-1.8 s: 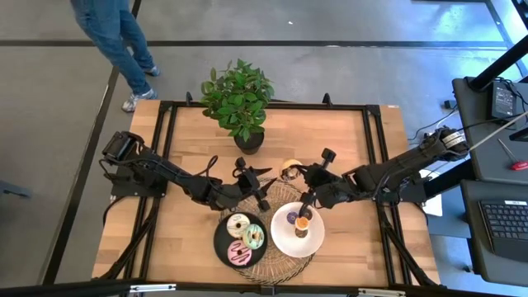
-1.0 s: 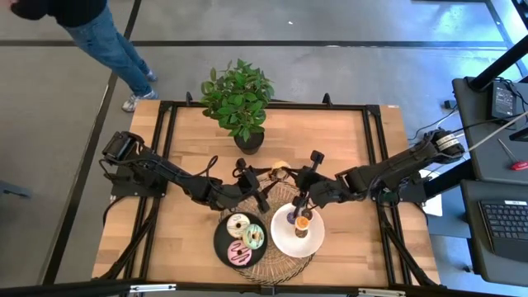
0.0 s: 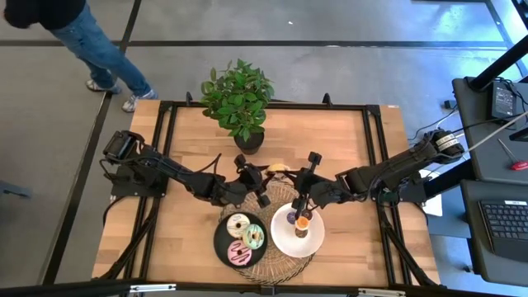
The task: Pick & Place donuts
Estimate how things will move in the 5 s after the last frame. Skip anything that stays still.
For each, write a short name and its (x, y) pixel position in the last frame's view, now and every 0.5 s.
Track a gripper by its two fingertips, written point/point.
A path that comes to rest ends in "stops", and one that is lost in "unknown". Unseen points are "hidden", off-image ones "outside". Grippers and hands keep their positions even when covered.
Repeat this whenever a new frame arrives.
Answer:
chocolate-glazed donut: (277, 172) (270, 189) (242, 231) (229, 246) (228, 244) (229, 241) stops
robot's left gripper: (270, 166)/(275, 173) (268, 180)/(269, 181) (238, 227)/(237, 228) (229, 241)/(228, 242) (226, 238)/(225, 239) (231, 231)/(230, 232) (231, 231)/(230, 233) (231, 231)/(230, 233) (231, 233)/(230, 235) (233, 229)/(230, 235) (230, 227)/(226, 233)
robot's right gripper: (285, 173)/(285, 172) (287, 180)/(288, 172) (298, 181)/(301, 170) stops

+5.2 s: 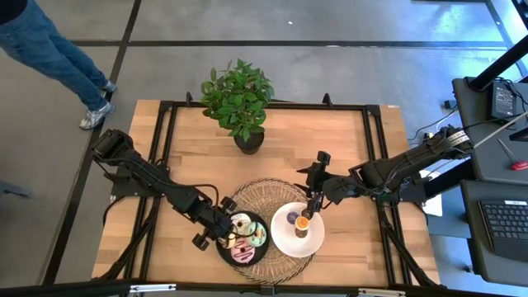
robot's left gripper: (229, 228)/(225, 234) (234, 225)/(229, 233) (234, 224)/(228, 234) (230, 224)/(224, 234) (237, 210)/(234, 221) (239, 197)/(238, 207) (224, 177)/(225, 187) (216, 170)/(216, 179) (209, 162)/(210, 172) (209, 159)/(209, 169) (209, 157)/(210, 166)
robot's right gripper: (294, 184)/(297, 172) (294, 184)/(297, 172) (295, 184)/(297, 172) (295, 183)/(297, 171) (304, 191)/(305, 180) (326, 185)/(326, 174) (333, 183)/(332, 173) (338, 180)/(337, 170) (338, 179)/(337, 169) (333, 177)/(333, 168) (333, 181)/(332, 171)

